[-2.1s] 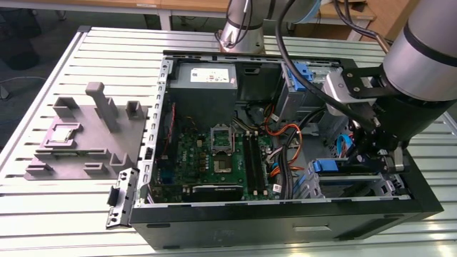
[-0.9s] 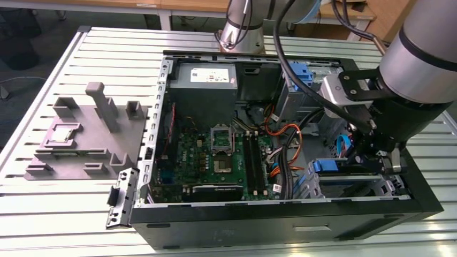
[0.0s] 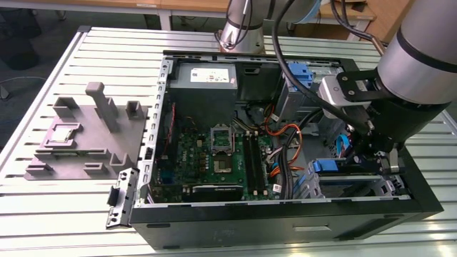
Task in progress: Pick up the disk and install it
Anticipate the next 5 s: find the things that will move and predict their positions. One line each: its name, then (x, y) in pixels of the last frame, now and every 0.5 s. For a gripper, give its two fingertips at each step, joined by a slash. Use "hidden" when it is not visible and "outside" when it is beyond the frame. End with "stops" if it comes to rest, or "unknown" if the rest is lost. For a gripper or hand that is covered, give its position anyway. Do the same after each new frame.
gripper: (354, 156)/(356, 159) (353, 157)/(355, 160) (353, 157)/(354, 161) (353, 157)/(354, 161) (352, 155)/(355, 163) (353, 155)/(356, 162) (356, 151)/(359, 159) (356, 151)/(359, 159) (350, 152)/(353, 159) (343, 152)/(346, 160) (343, 152)/(346, 160)

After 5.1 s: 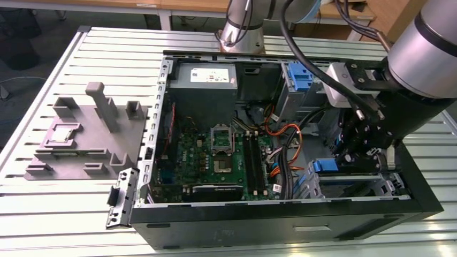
gripper: (343, 152)/(346, 160) (344, 150)/(347, 158) (346, 148)/(349, 156) (346, 147)/(349, 155) (345, 147)/(348, 155) (345, 147)/(348, 155) (348, 147)/(351, 155) (355, 147)/(358, 155) (360, 147)/(363, 154) stops

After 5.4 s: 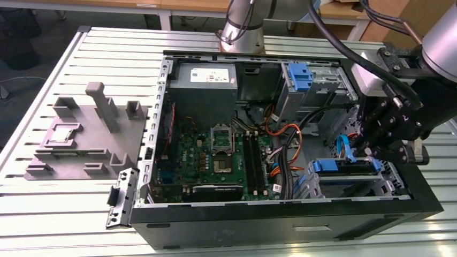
gripper: (361, 146)/(364, 153) (359, 143)/(363, 151) (357, 139)/(360, 147) (356, 137)/(359, 144) (356, 135)/(359, 142) (358, 134)/(361, 141) (361, 132)/(364, 139) (362, 130)/(365, 137) stops

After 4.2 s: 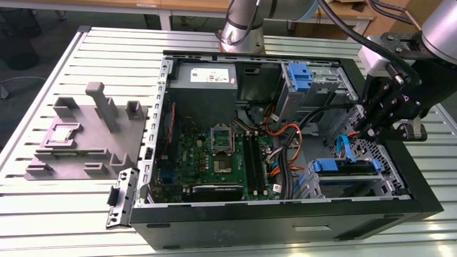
gripper: (364, 129)/(366, 136) (364, 129)/(367, 136) (362, 124)/(369, 140) (362, 122)/(371, 141) (365, 121)/(374, 140) (369, 120)/(378, 140) (371, 120)/(380, 139) (370, 121)/(379, 140) (371, 122)/(379, 141) stops

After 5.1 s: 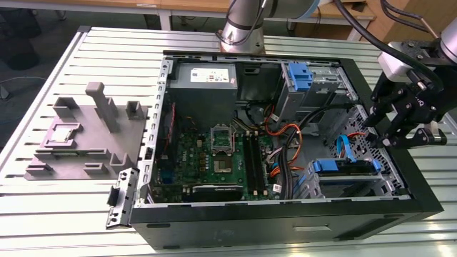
gripper: (372, 125)/(381, 144) (372, 125)/(381, 144) (373, 128)/(379, 141) (374, 130)/(378, 139) (374, 130)/(378, 139) (374, 130)/(378, 139) (375, 132)/(377, 137) (370, 132)/(373, 137) (368, 134)/(370, 139) (369, 137)/(372, 143) (371, 142)/(373, 147)

